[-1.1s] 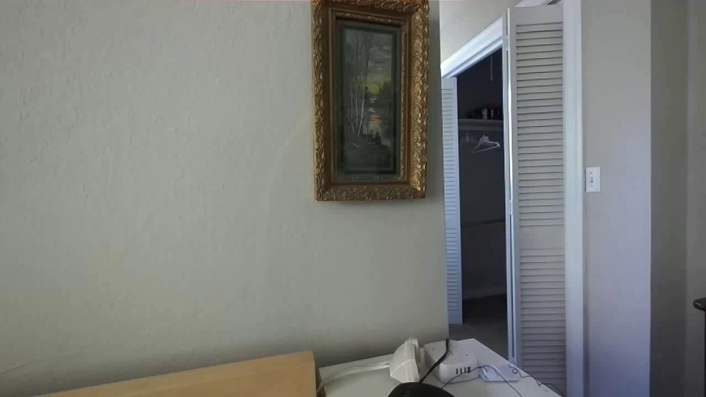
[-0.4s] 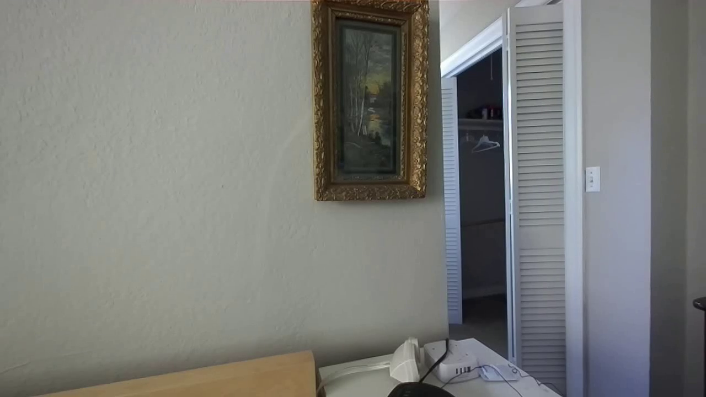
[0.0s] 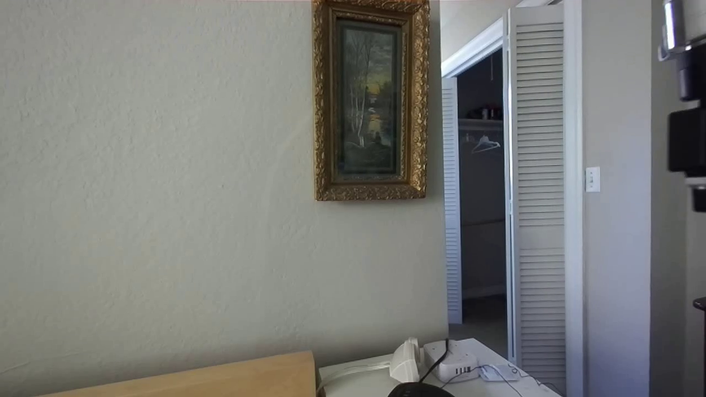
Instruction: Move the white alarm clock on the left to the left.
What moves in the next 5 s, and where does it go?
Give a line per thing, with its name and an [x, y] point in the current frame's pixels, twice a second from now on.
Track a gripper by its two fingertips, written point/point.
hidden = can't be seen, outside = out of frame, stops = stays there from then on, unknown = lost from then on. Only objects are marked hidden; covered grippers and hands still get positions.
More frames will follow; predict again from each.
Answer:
gripper: outside [624, 246]/[561, 252] [586, 250]/[526, 251] [555, 285]/[502, 286] [508, 323]/[459, 322] [463, 335]/[418, 327] [461, 336]/[418, 329] [461, 344]/[418, 337] [449, 354]/[408, 344] [438, 362]/[398, 351] [430, 367]/[393, 355]

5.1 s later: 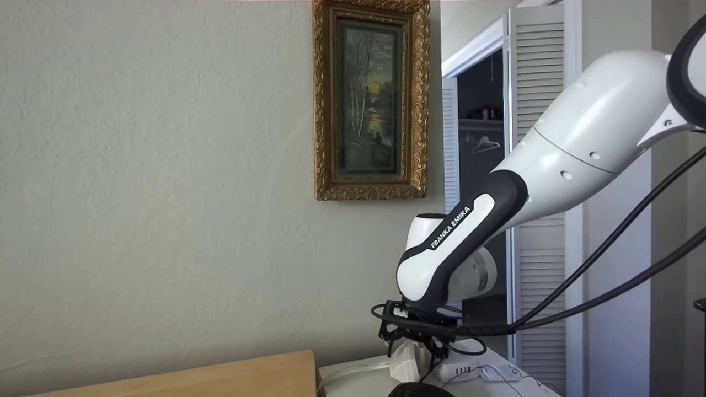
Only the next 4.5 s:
gripper: [430, 368]/[392, 355] [421, 368]/[393, 358] [412, 365]/[391, 357] [408, 361]/[391, 355] [416, 359]/[382, 349] [409, 334]/[373, 324] [421, 302]/[385, 295] [440, 289]/[403, 286] [450, 287]/[412, 286] unknown

